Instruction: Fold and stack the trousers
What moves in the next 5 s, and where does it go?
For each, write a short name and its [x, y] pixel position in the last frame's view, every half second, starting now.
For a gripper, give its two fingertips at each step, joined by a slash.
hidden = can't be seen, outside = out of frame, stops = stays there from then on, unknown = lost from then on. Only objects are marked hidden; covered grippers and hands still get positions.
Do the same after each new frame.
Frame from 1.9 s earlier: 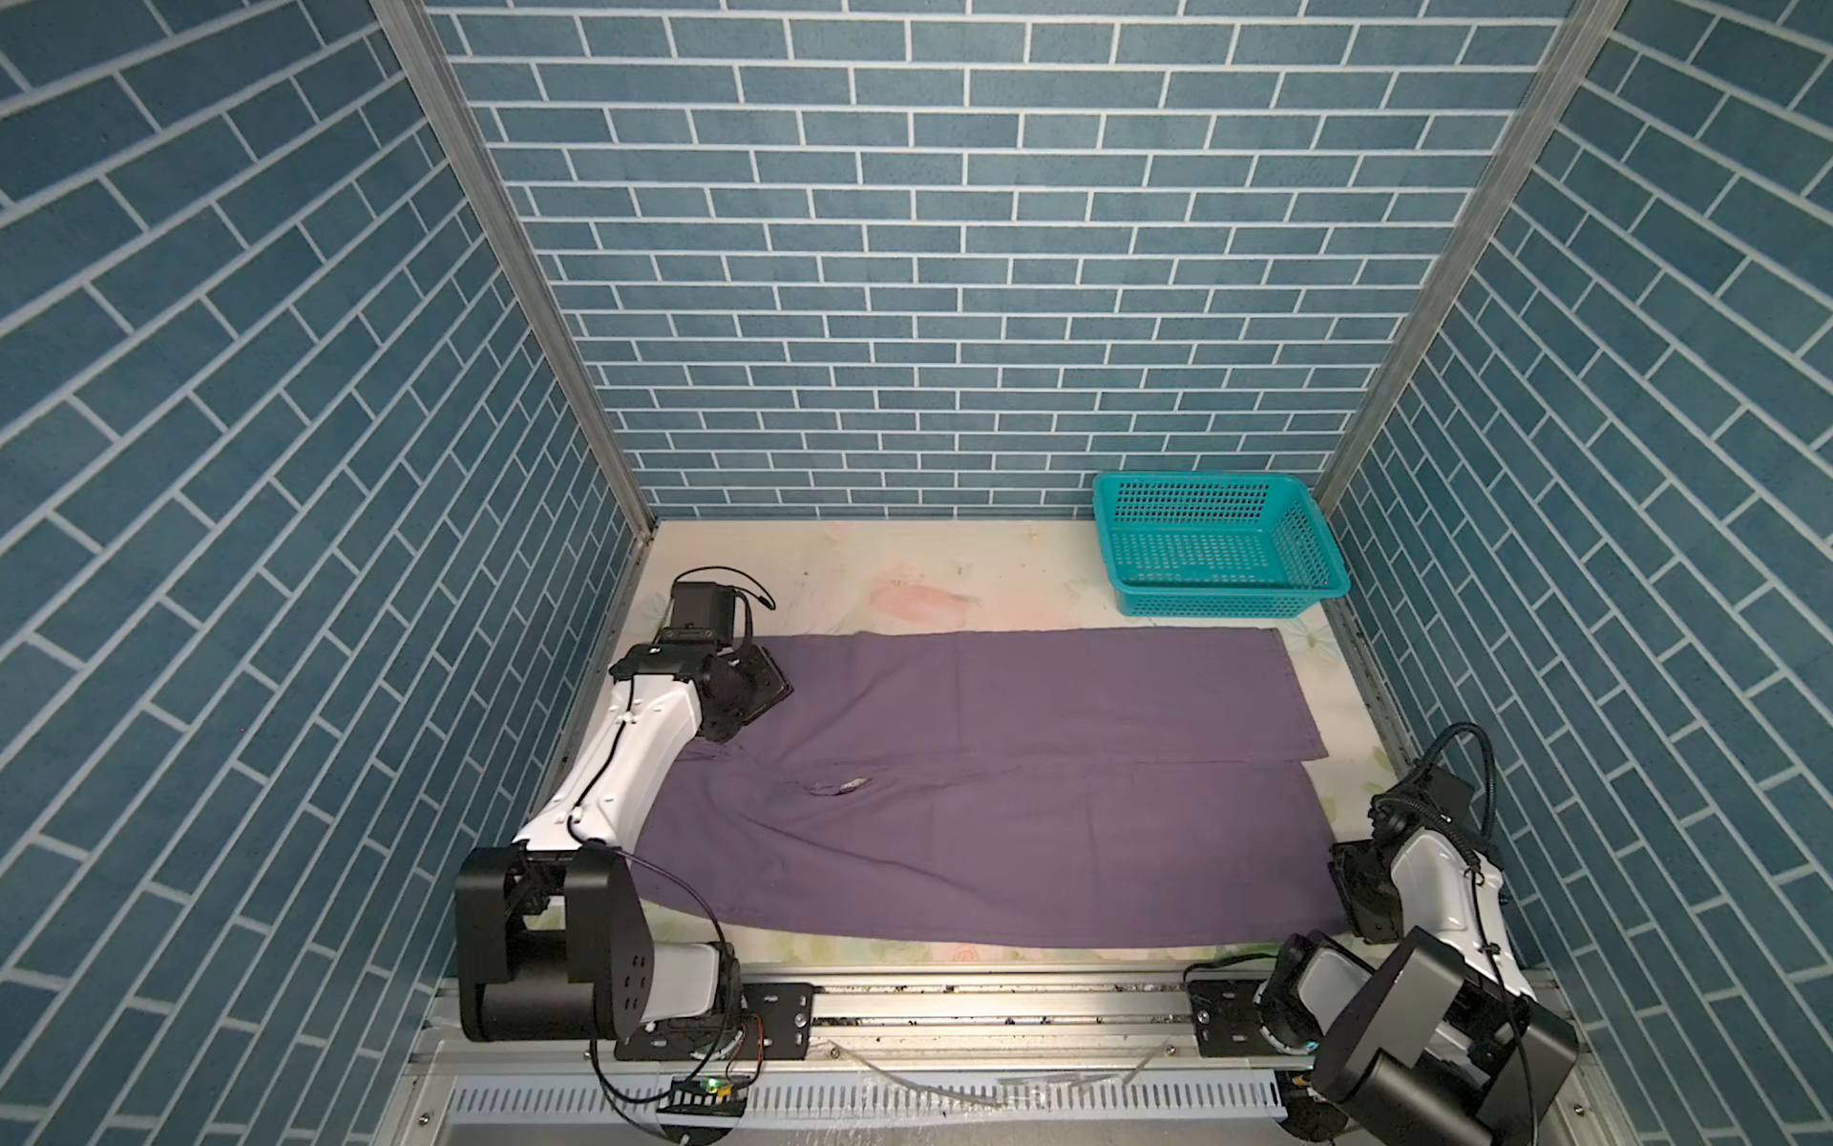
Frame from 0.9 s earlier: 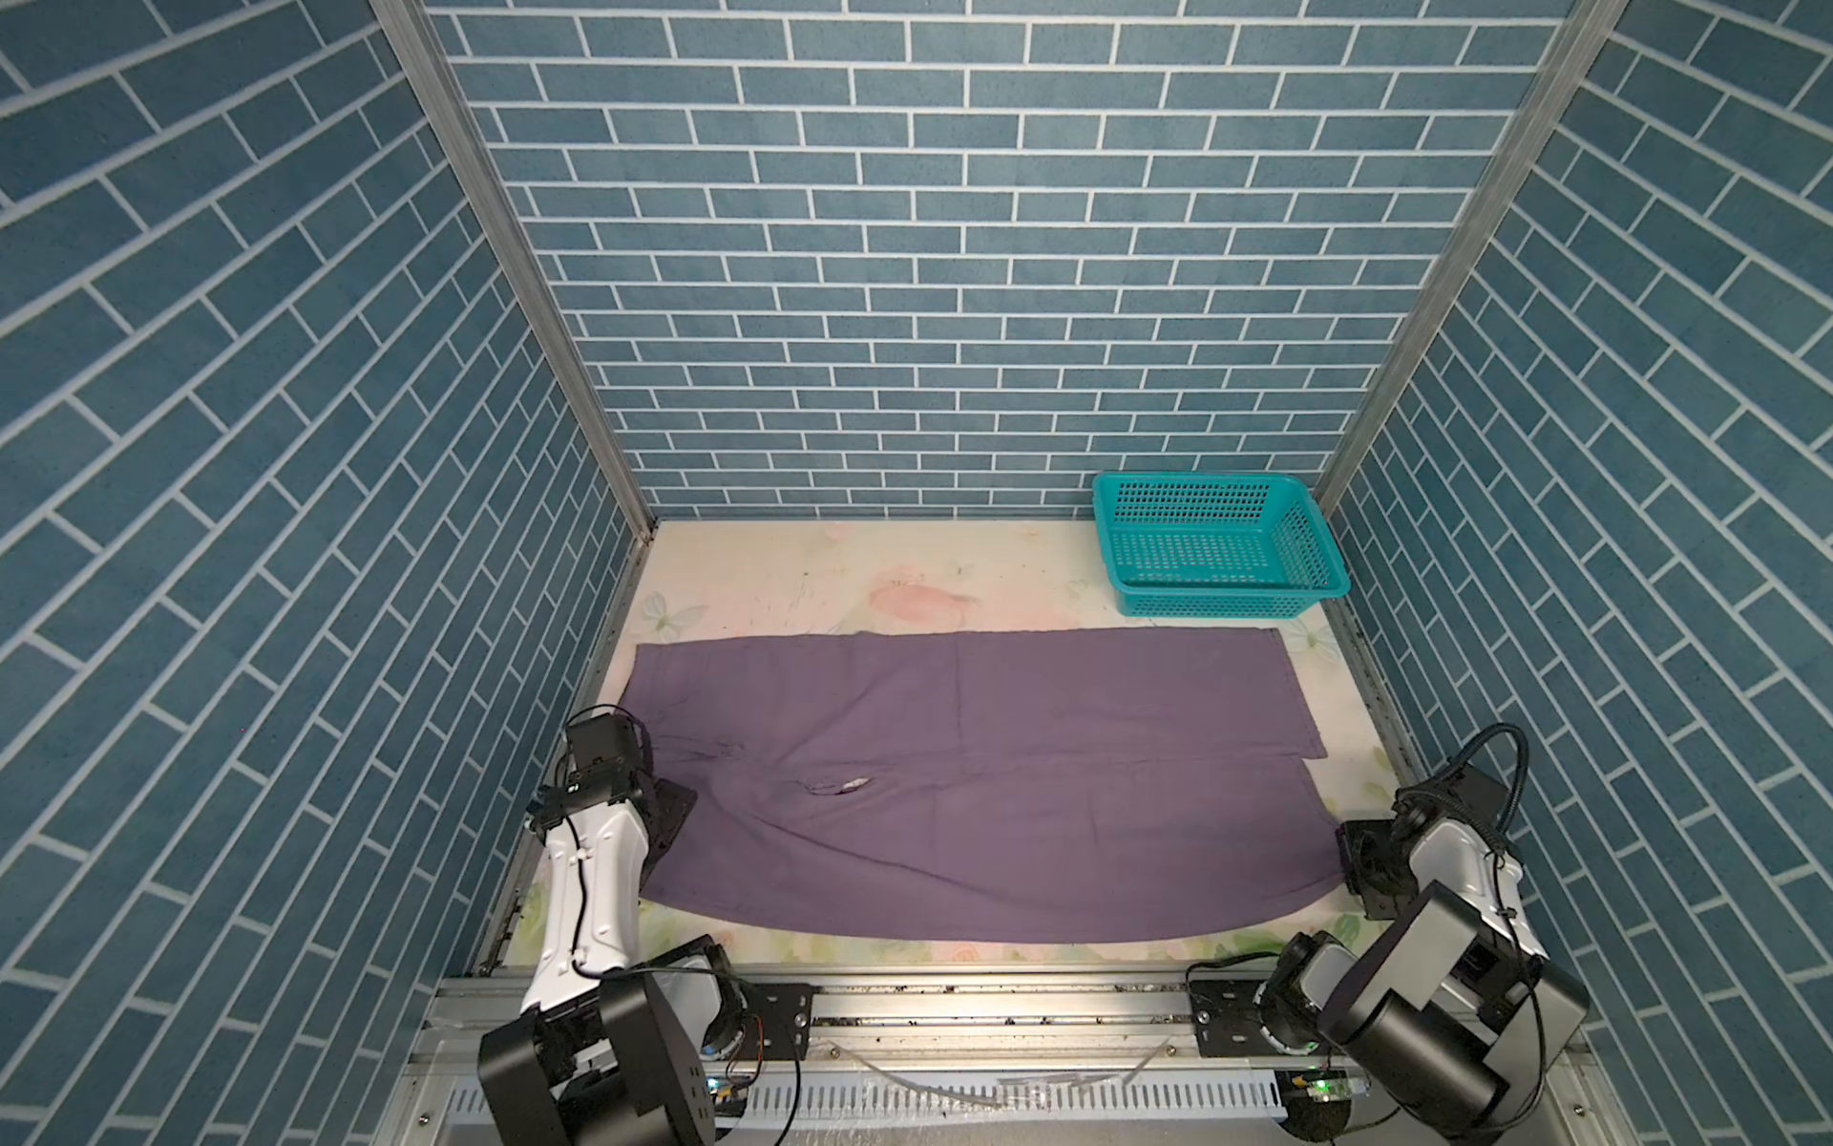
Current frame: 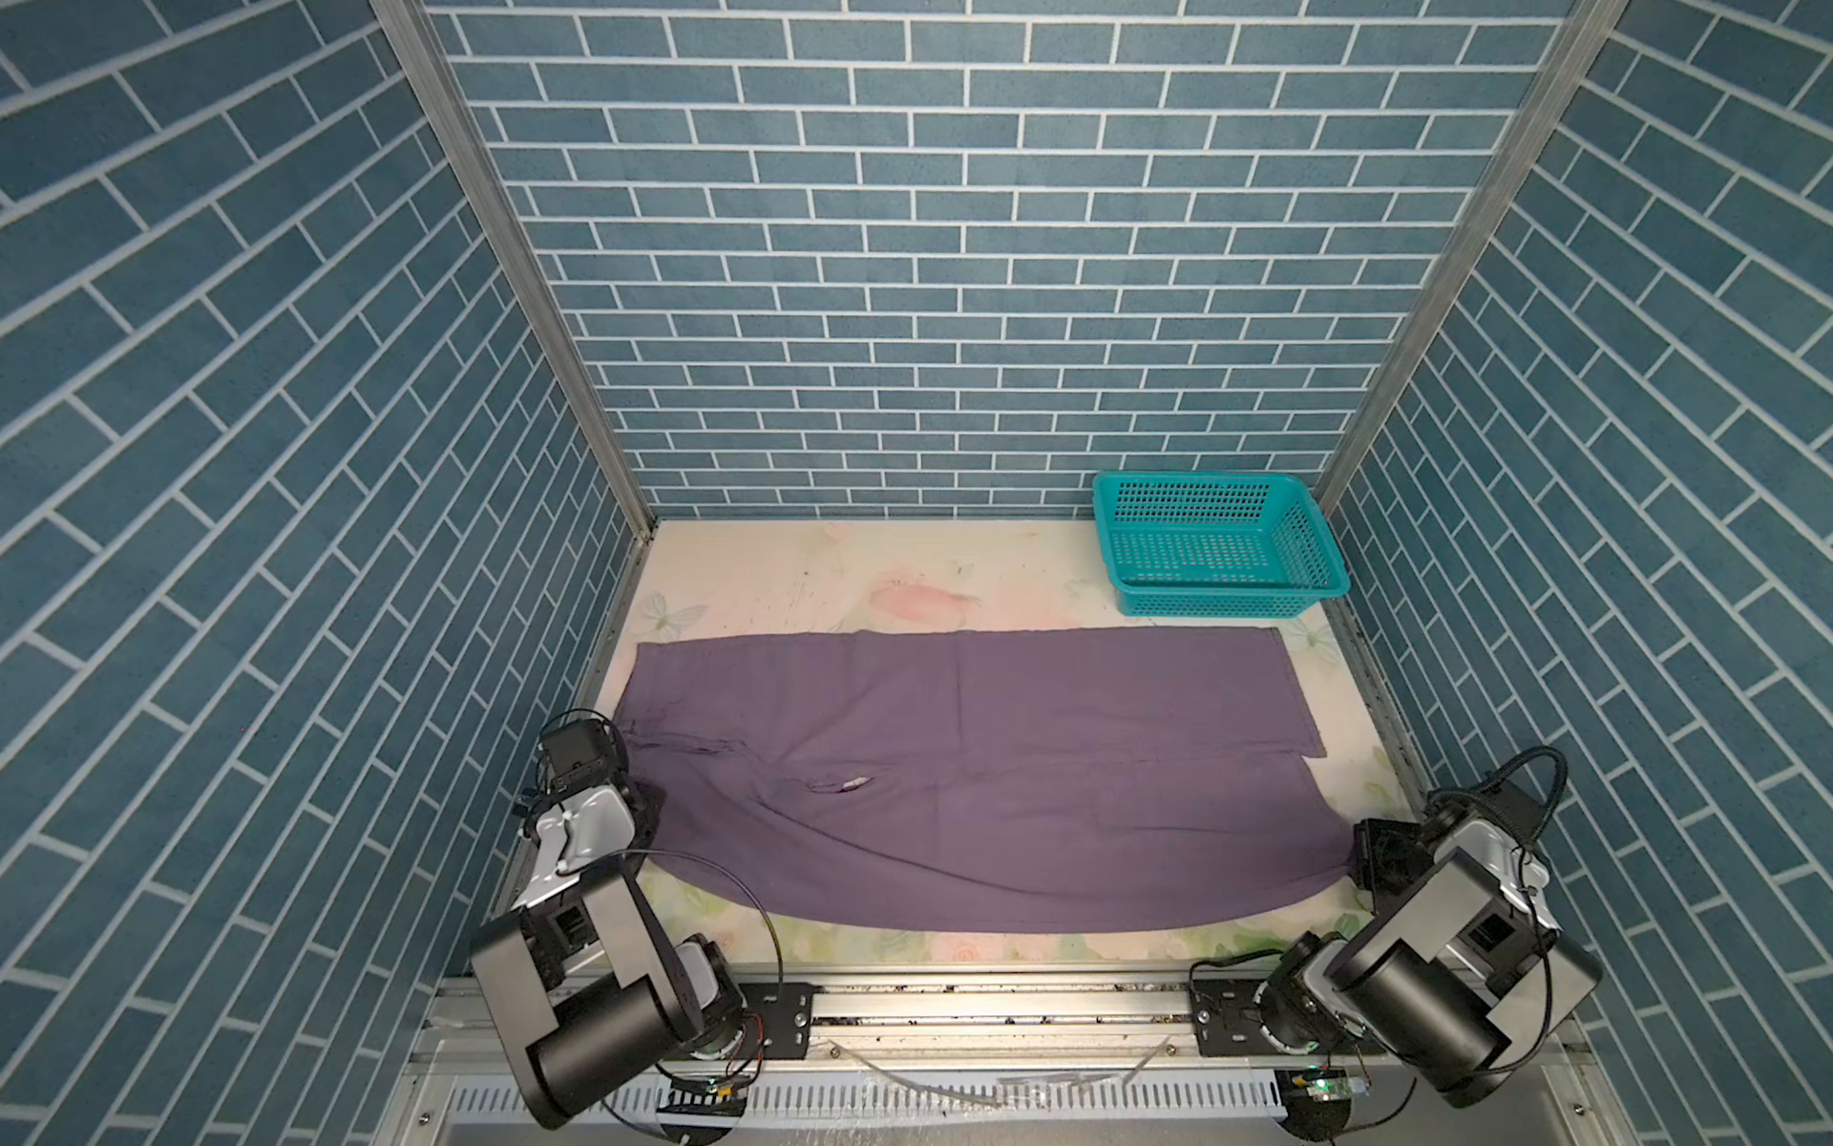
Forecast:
purple trousers: [977, 779] [982, 736] [974, 728] [966, 720] [959, 713] [956, 713] stops
robot's left gripper: [634, 838]/[634, 838] [575, 797]/[575, 796] [571, 761]/[571, 760] [588, 724]/[589, 722] [603, 704]/[604, 703] [619, 709]/[620, 708] [613, 660]/[627, 639] [649, 606]/[668, 586] [774, 663]/[796, 651] [980, 677]/[1006, 676] [1041, 710]/[1065, 713]
robot's right gripper: [1352, 869]/[1352, 871] [1384, 831]/[1383, 833] [1394, 727]/[1394, 729] [1369, 661]/[1369, 663] [1353, 660]/[1353, 662] [1310, 660]/[1311, 662] [1300, 631]/[1303, 647] [1318, 630]/[1321, 645] [1295, 699]/[1317, 728] [1277, 722]/[1299, 746] [1289, 725]/[1289, 725]

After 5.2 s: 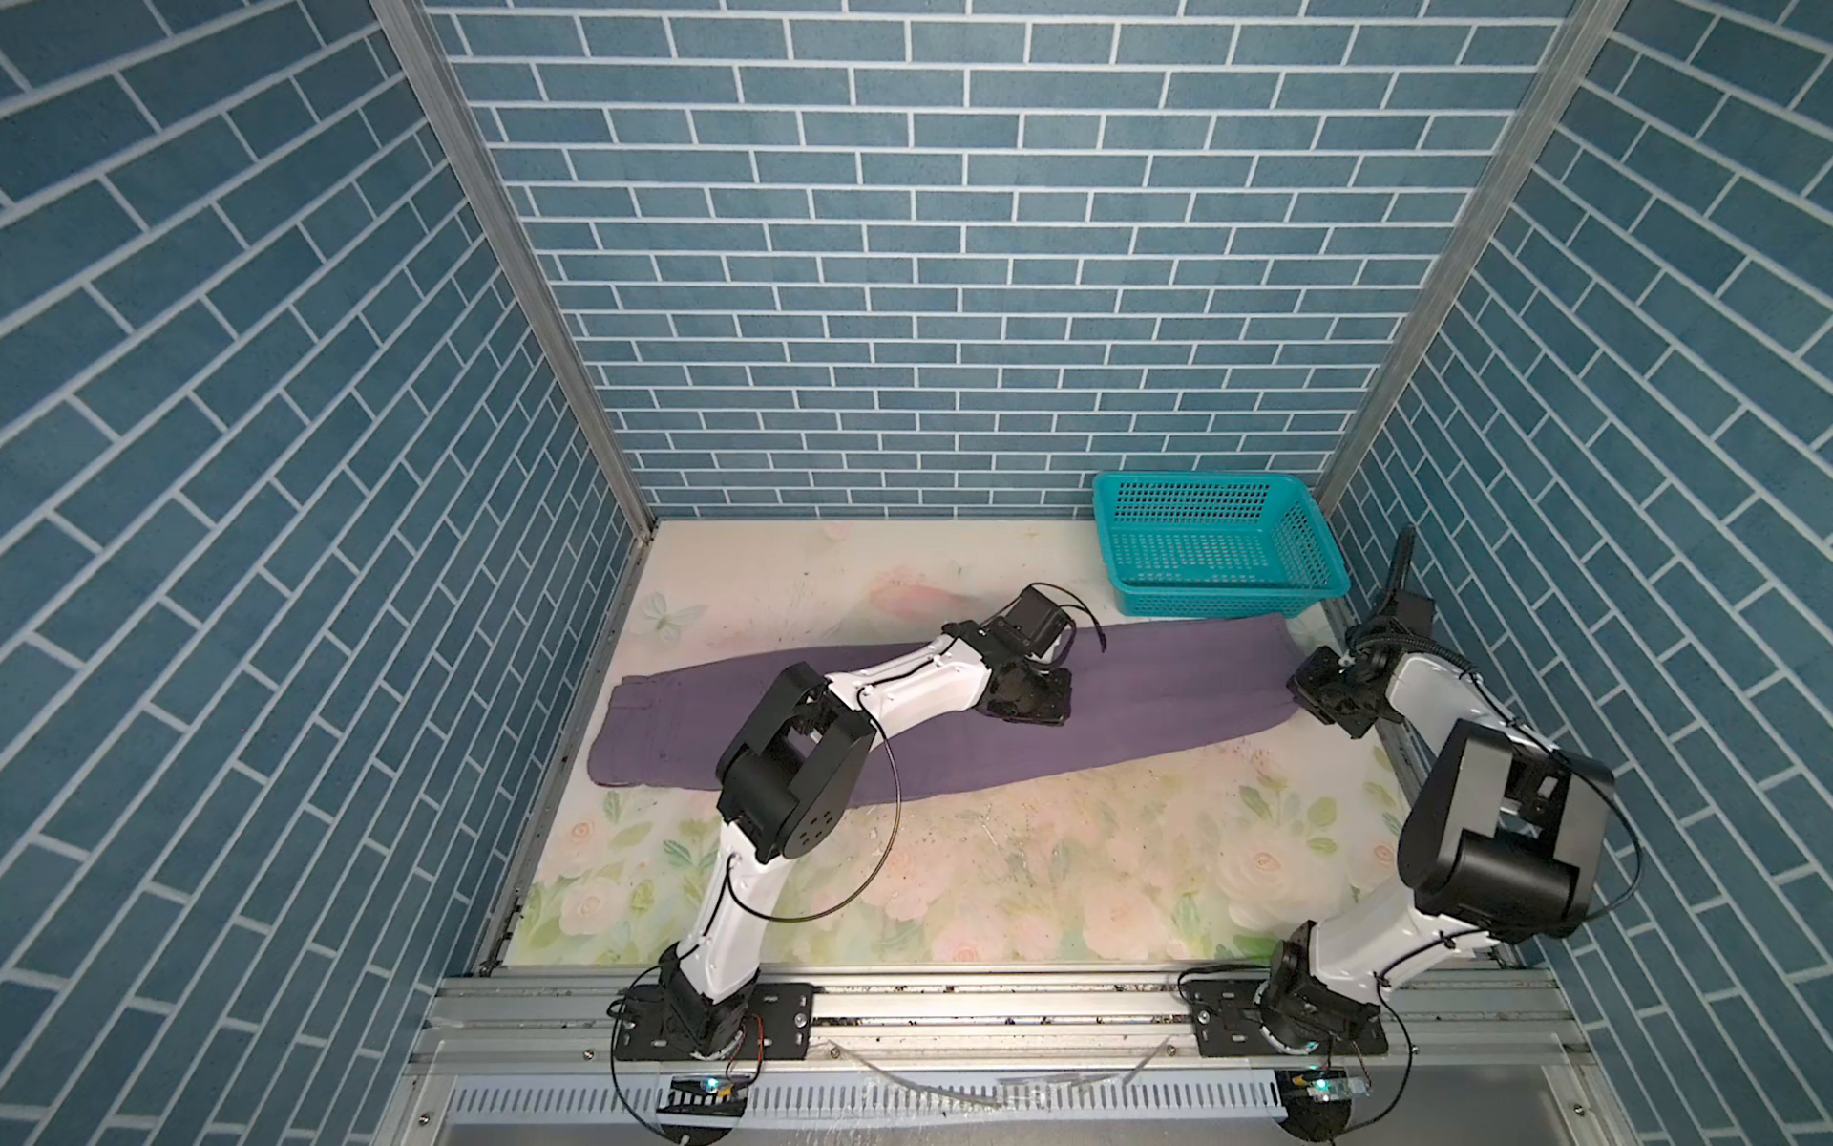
purple trousers: [939, 708] [904, 712] [869, 715] stops
robot's left gripper: [1044, 709]/[1068, 711] [939, 680]/[958, 672] [843, 708]/[860, 696] [843, 703]/[871, 683] [924, 663]/[970, 653] [990, 690]/[1040, 711] [993, 718]/[1001, 722] [906, 695]/[925, 691] [838, 704]/[869, 681] [838, 707]/[870, 685] [914, 726]/[943, 713]
robot's right gripper: [1297, 697]/[1298, 698] [1138, 658]/[1139, 658] [967, 744]/[967, 744] [938, 791]/[954, 771] [1064, 707]/[1080, 705] [1096, 708]/[1106, 714] [1100, 706]/[1108, 713] [1097, 716]/[1104, 722] [1112, 721]/[1130, 731] stops

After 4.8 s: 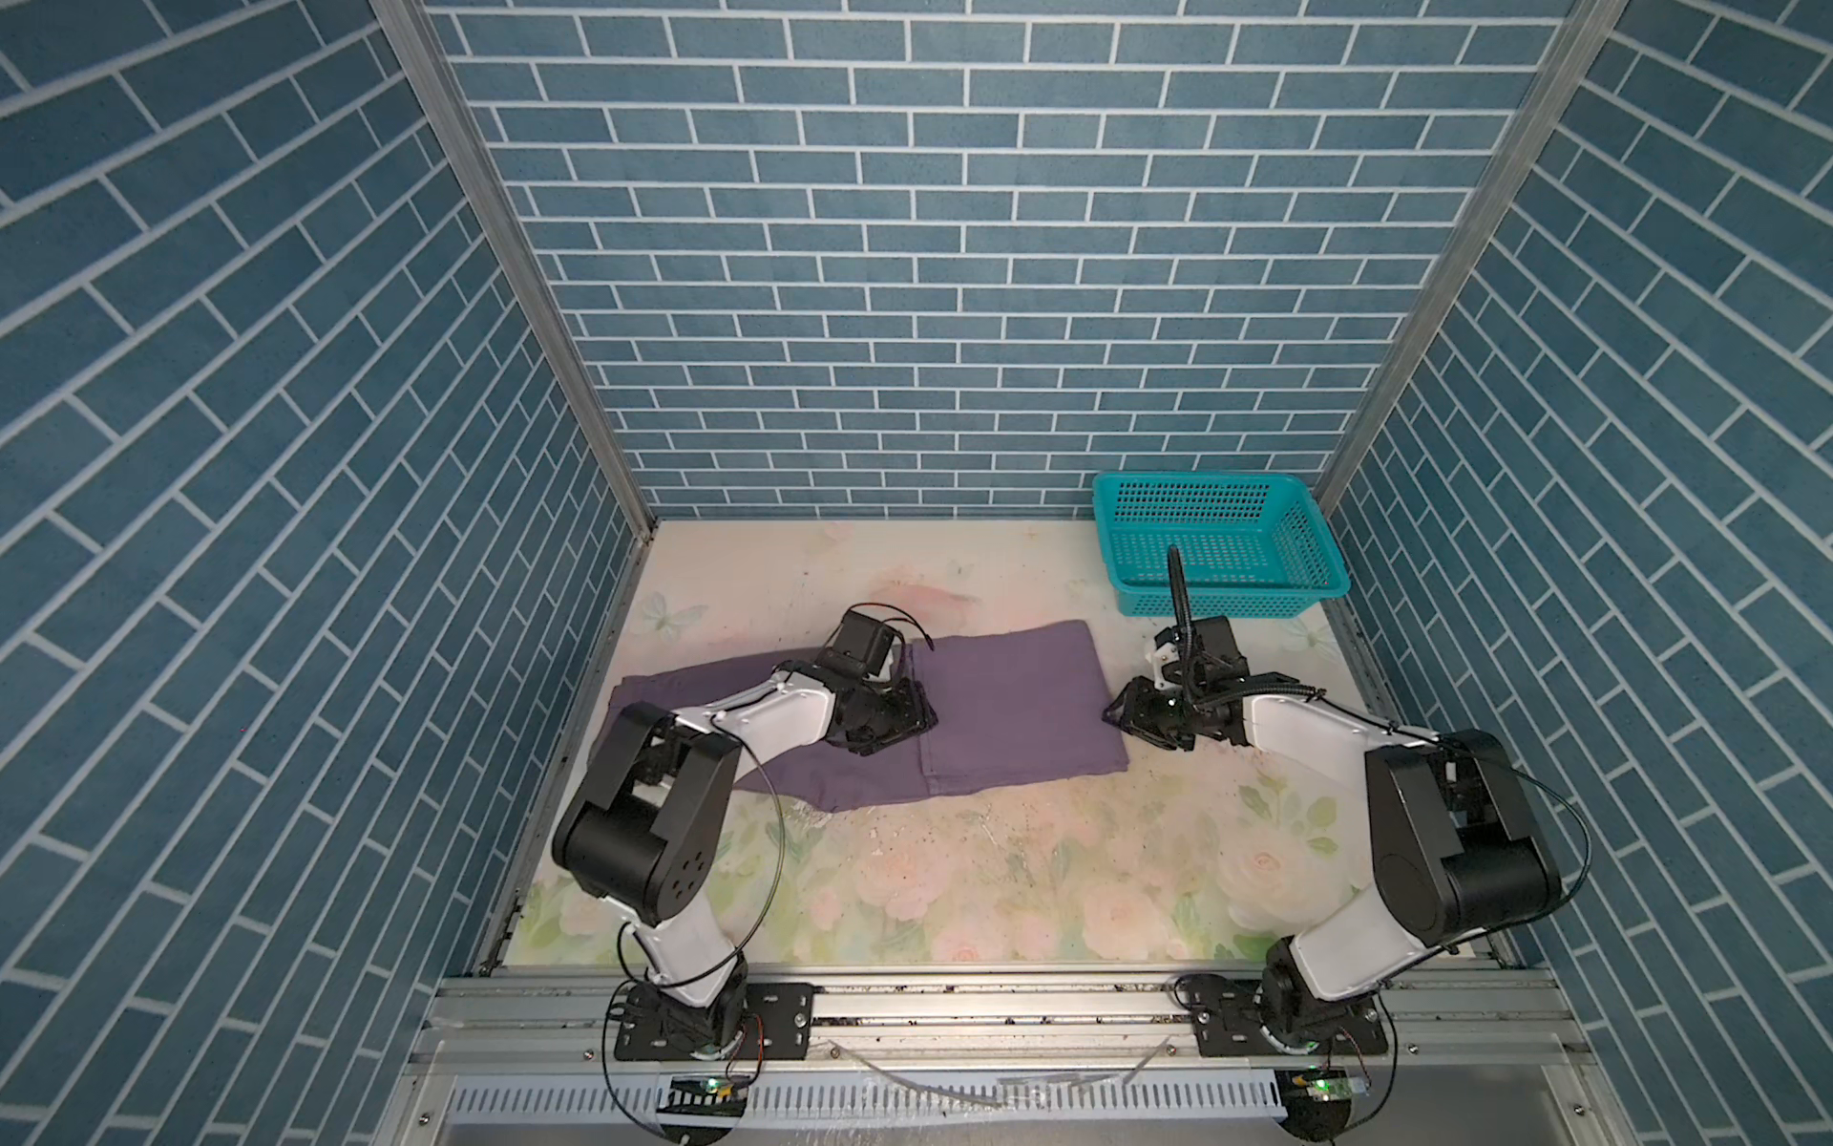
purple trousers: [865, 716] [865, 716] [859, 718] [853, 719] [897, 715] [941, 711] [974, 708] [961, 711] [947, 714] [939, 719] [937, 725]
robot's left gripper: [900, 734]/[935, 718] [928, 717]/[938, 712] [923, 689]/[926, 688] [822, 726]/[860, 704] [781, 733]/[819, 707] [716, 766]/[750, 733] [702, 772]/[735, 739] [730, 792]/[748, 772] [765, 784]/[780, 767] [787, 771]/[802, 756] [783, 776]/[798, 760]
robot's right gripper: [1105, 716]/[1124, 725] [1106, 709]/[1125, 718] [1106, 709]/[1126, 719] [1101, 706]/[1133, 721] [1070, 721]/[1093, 731] [1078, 723]/[1079, 724] [1192, 643]/[1193, 644] [1101, 586]/[1102, 586] [981, 652]/[982, 652] [886, 689]/[887, 689] [823, 722]/[840, 716]

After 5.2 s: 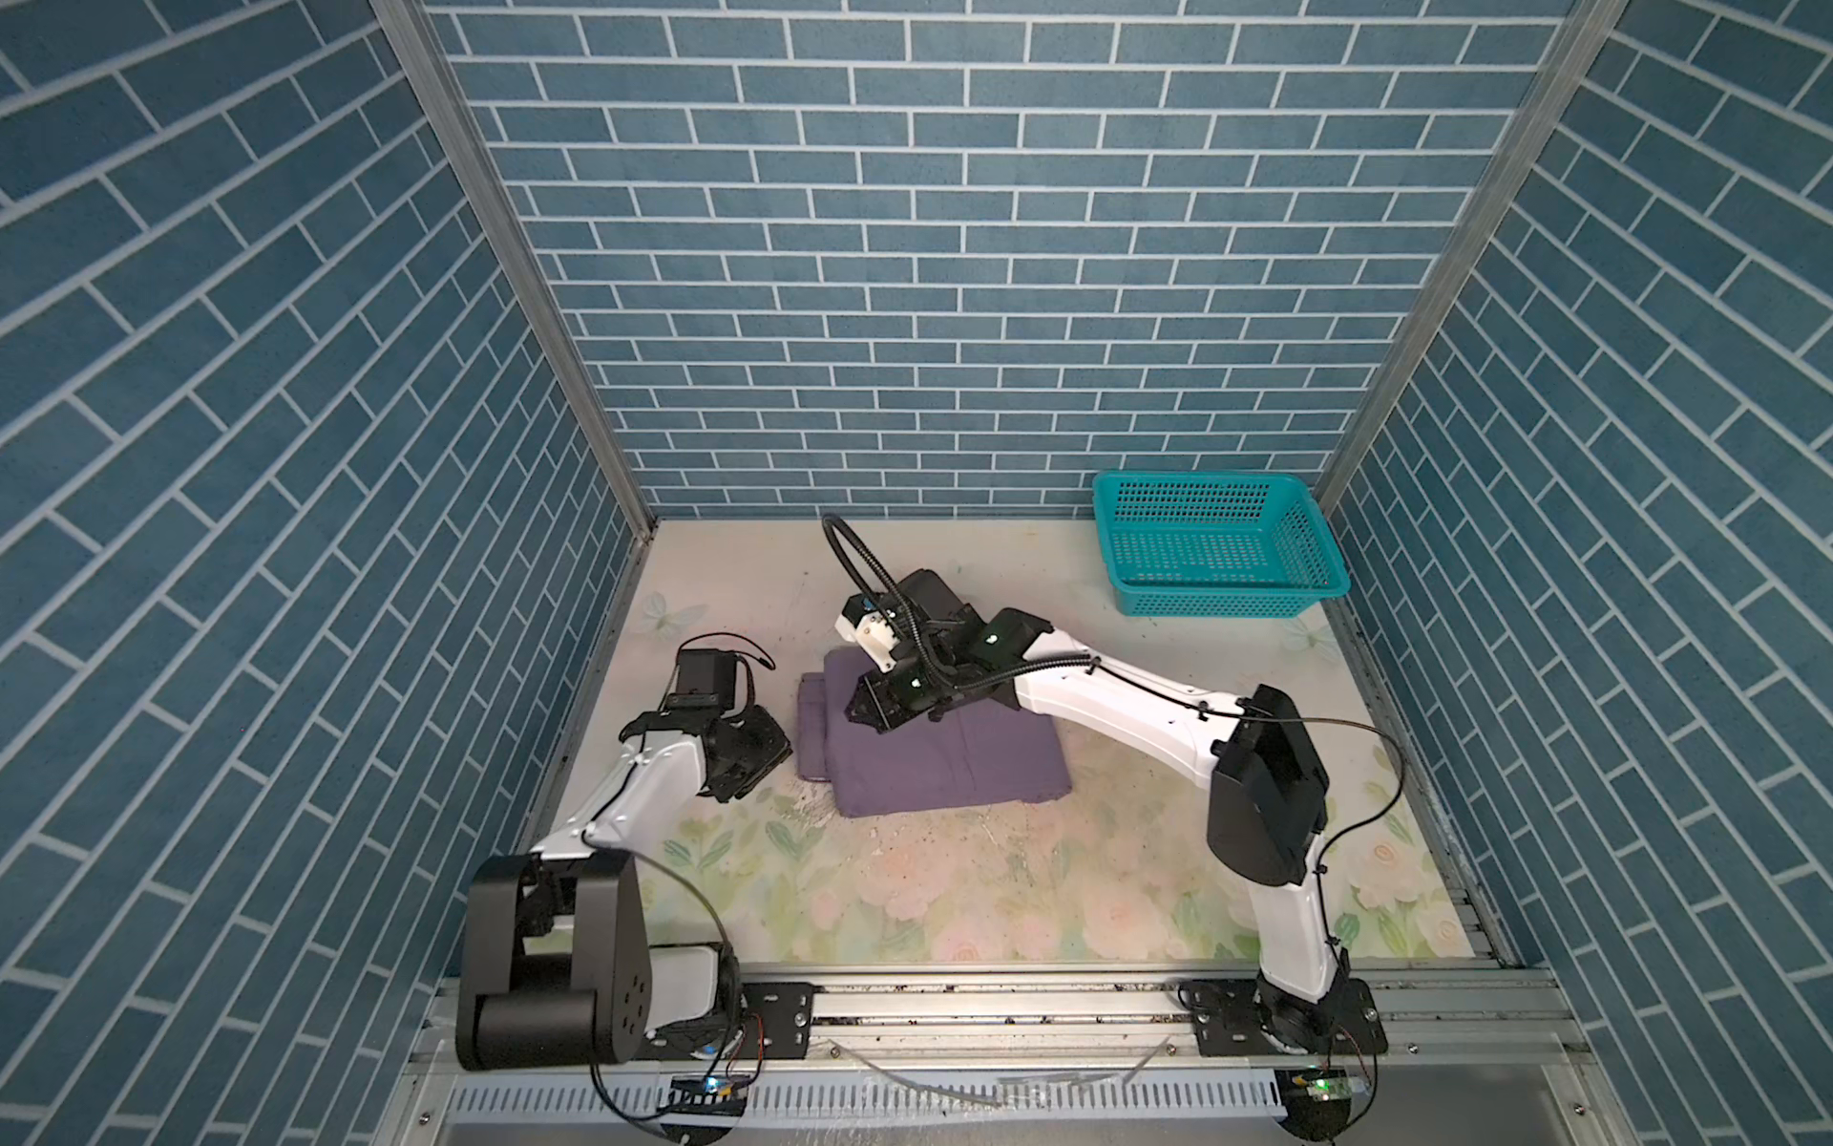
robot's left gripper: [766, 769]/[788, 749] [793, 750]/[822, 729] [824, 743]/[846, 729] [804, 736]/[826, 723] [768, 775]/[784, 766] [776, 760]/[786, 753] [820, 733]/[820, 733] [822, 742]/[822, 742] [795, 730]/[825, 706] [818, 745]/[849, 721] [845, 696]/[847, 695]
robot's right gripper: [848, 714]/[854, 712] [978, 701]/[982, 700] [985, 710]/[990, 709] [983, 708]/[988, 707] [865, 737]/[869, 736] [869, 761]/[873, 760] [868, 758]/[872, 756] [873, 760]/[876, 759] [934, 666]/[937, 665] [995, 670]/[1000, 669] [1010, 676]/[1015, 675]

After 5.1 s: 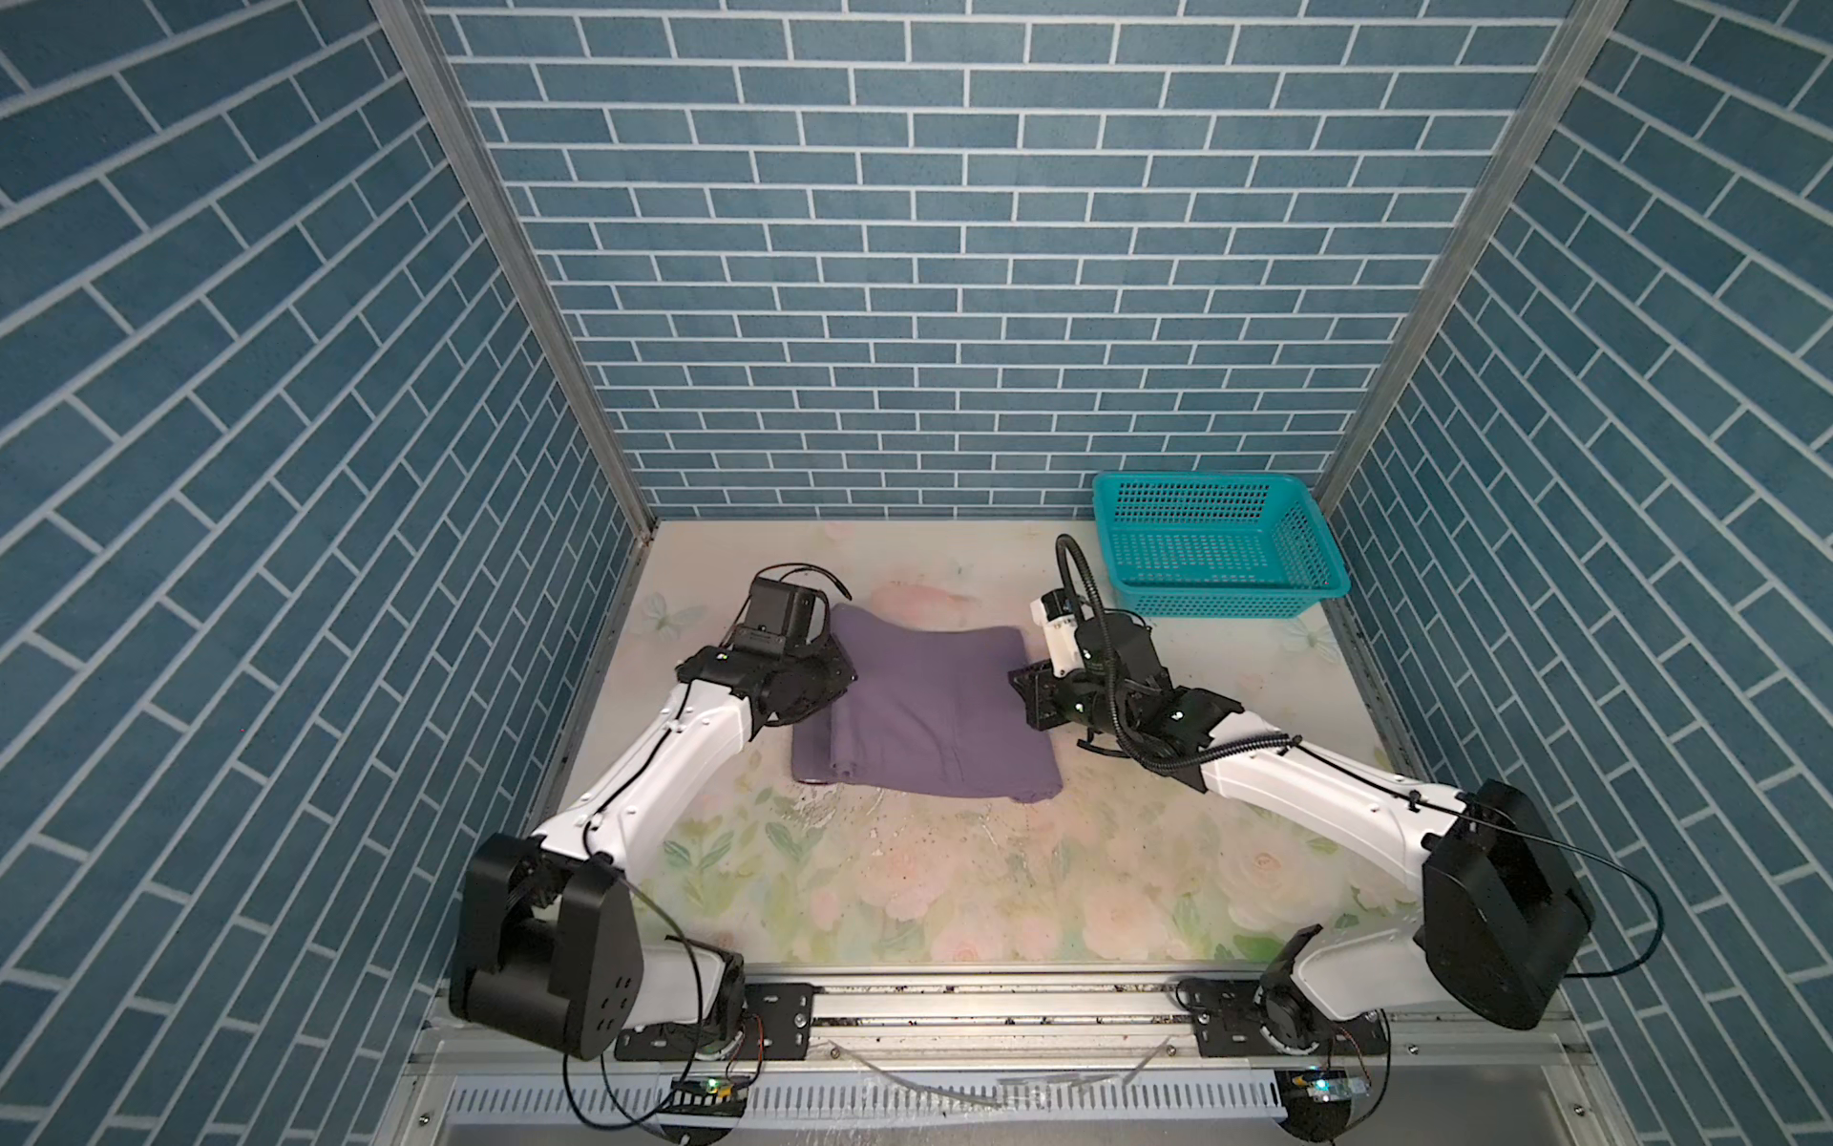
purple trousers: [925, 708] [907, 720] [897, 728] [867, 709] [834, 693] [828, 688] [792, 639] [779, 622] [779, 622] [770, 613] [770, 602]
robot's left gripper: [842, 677]/[843, 676] [756, 729]/[804, 696] [822, 722]/[848, 708] [838, 778]/[868, 763] [825, 719]/[861, 702] [864, 726]/[899, 710] [818, 657]/[848, 638] [801, 652]/[805, 650] [759, 704]/[759, 704] [744, 668]/[744, 668] [741, 664]/[741, 664]
robot's right gripper: [1010, 676]/[1015, 675] [1015, 689]/[1022, 687] [1002, 725]/[1002, 725] [961, 728]/[961, 728] [919, 724]/[919, 724] [1034, 687]/[1034, 687] [1077, 685]/[1077, 685] [1079, 693]/[1079, 693] [1075, 695]/[1075, 695] [1083, 693]/[1083, 693] [1095, 691]/[1095, 691]

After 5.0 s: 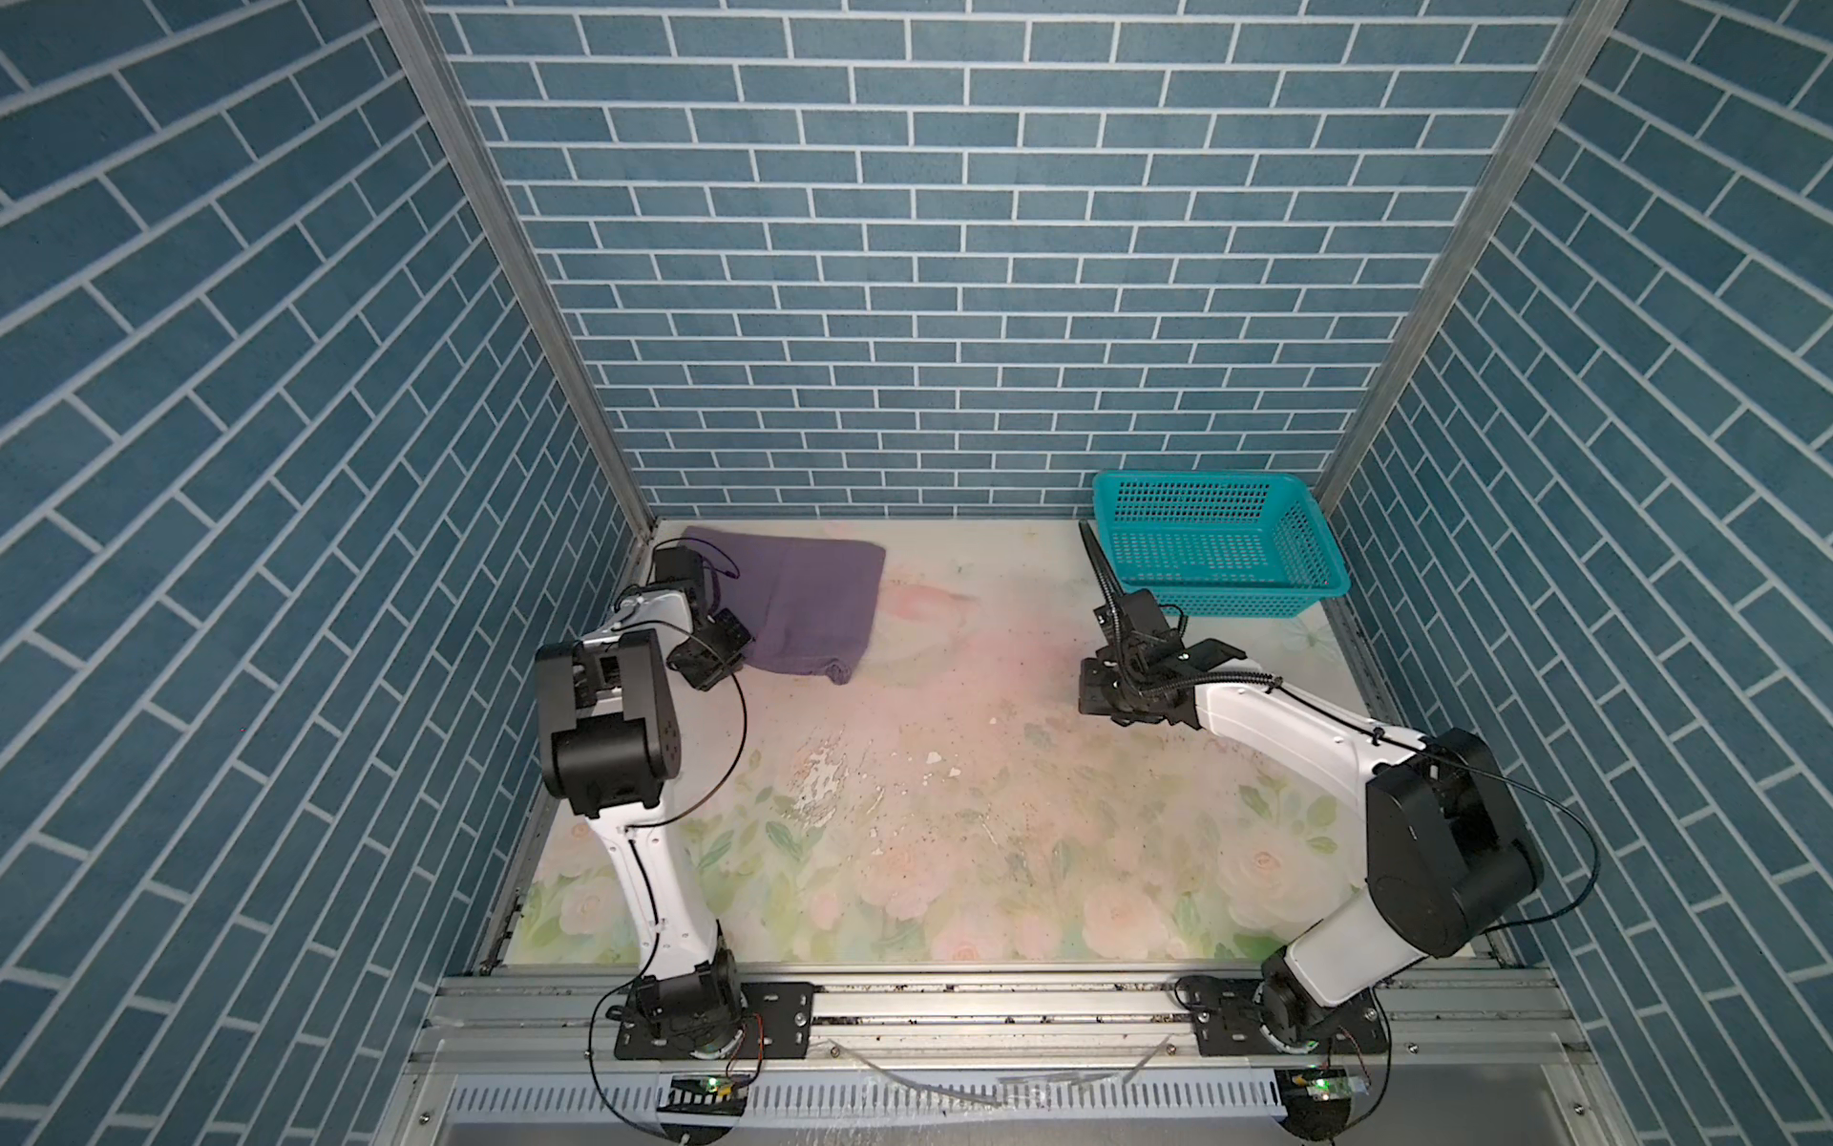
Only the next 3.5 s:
robot's left gripper: [741, 664]/[741, 664] [812, 663]/[812, 663] [818, 629]/[818, 629] [793, 625]/[802, 619] [731, 635]/[785, 602] [657, 688]/[728, 649] [671, 709]/[743, 684] [673, 691]/[744, 672]
robot's right gripper: [1095, 691]/[1095, 691] [1090, 682]/[1090, 682] [1092, 675]/[1092, 675] [1105, 665]/[1105, 665] [1131, 648]/[1169, 650] [1231, 675]/[1312, 689] [1279, 720]/[1355, 752] [1268, 681]/[1339, 708]

